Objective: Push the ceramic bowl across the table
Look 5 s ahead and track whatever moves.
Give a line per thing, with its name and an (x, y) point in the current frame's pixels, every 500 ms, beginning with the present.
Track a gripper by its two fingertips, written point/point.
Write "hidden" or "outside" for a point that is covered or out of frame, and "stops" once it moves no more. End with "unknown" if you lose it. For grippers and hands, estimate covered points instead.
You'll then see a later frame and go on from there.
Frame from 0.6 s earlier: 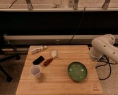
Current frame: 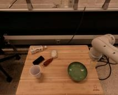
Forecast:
robot's right gripper: (90, 69)/(87, 55) (90, 69)/(87, 55) (90, 69)/(87, 56) (90, 70)/(87, 57) (89, 72)/(86, 59) (88, 70)/(86, 62) (87, 67)/(86, 65) (86, 67)/(86, 66) (86, 68)/(86, 67) (85, 69)/(85, 67) (84, 69)/(84, 68)

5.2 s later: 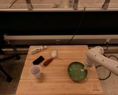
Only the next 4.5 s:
green ceramic bowl: (77, 72) (77, 71) (78, 71) (78, 71) (78, 71) (78, 70) (79, 70) (79, 69) (79, 67) (79, 67)
robot's right gripper: (84, 69)/(84, 68) (84, 69)/(84, 68) (83, 69)/(83, 68) (83, 69)/(83, 68) (82, 68)/(82, 67) (80, 66)/(80, 65) (79, 64)/(79, 63) (78, 63)/(78, 62) (77, 61)/(77, 60) (77, 61)/(77, 60)

